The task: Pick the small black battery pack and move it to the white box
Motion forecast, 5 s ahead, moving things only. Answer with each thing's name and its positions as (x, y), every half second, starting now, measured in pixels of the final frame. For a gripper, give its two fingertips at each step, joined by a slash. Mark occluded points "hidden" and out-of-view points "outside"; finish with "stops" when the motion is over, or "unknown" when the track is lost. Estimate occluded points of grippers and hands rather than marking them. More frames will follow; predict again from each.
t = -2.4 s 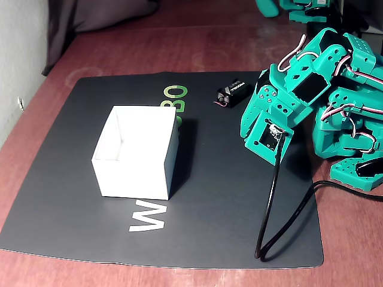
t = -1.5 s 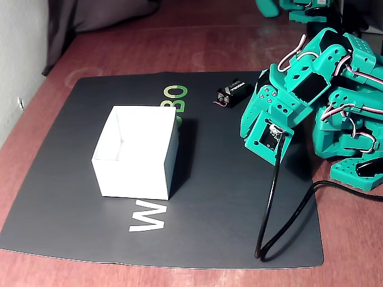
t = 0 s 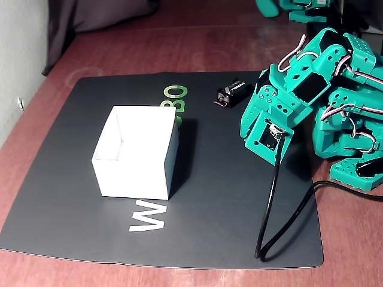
gripper: (242, 139)/(242, 138) (242, 139)/(242, 138) (242, 139)/(242, 138) (243, 142)/(242, 142) (242, 135)/(242, 135) (218, 105)/(218, 104) (216, 84)/(216, 84) (234, 63)/(234, 63) (233, 66)/(217, 52) (240, 85)/(223, 73) (238, 89)/(221, 78)

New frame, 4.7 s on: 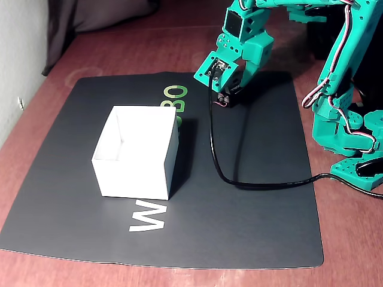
small black battery pack: (234, 93) (234, 93) (234, 93) (234, 93) (234, 93) (234, 93) (233, 93) (233, 93) (232, 93) (233, 93) (226, 85)
gripper: (238, 86)/(222, 74) (236, 87)/(220, 78) (243, 88)/(226, 81) (243, 88)/(227, 81) (243, 98)/(226, 92) (242, 105)/(225, 98) (242, 105)/(225, 99) (240, 103)/(230, 99) (240, 103)/(231, 99) (241, 102)/(232, 99) (235, 97)/(226, 94)

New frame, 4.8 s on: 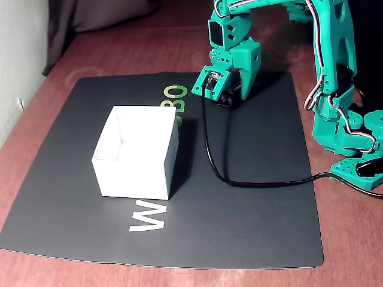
small black battery pack: (234, 93) (215, 74) (135, 41) (96, 80) (118, 111) (127, 119) hidden hidden hidden (120, 157) (120, 157)
gripper: (241, 101)/(232, 97) (215, 81)/(206, 76) (137, 46)/(126, 38) (96, 78)/(84, 72) (122, 114)/(108, 108) (136, 124)/(123, 117) (142, 137)/(129, 130) (130, 139)/(118, 132) (130, 141)/(118, 134) (130, 141)/(113, 132) (129, 140)/(112, 131)

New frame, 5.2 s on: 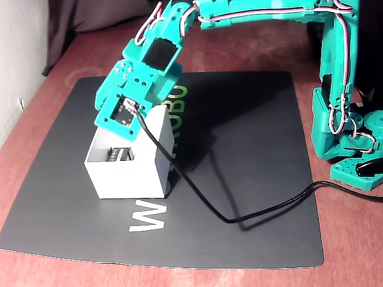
gripper: (121, 123)/(104, 112) (156, 90)/(138, 78) (216, 104)/(199, 94) (235, 123)/(225, 116) (243, 129)/(233, 122) (246, 135)/(240, 131) (247, 137)/(247, 137) stops

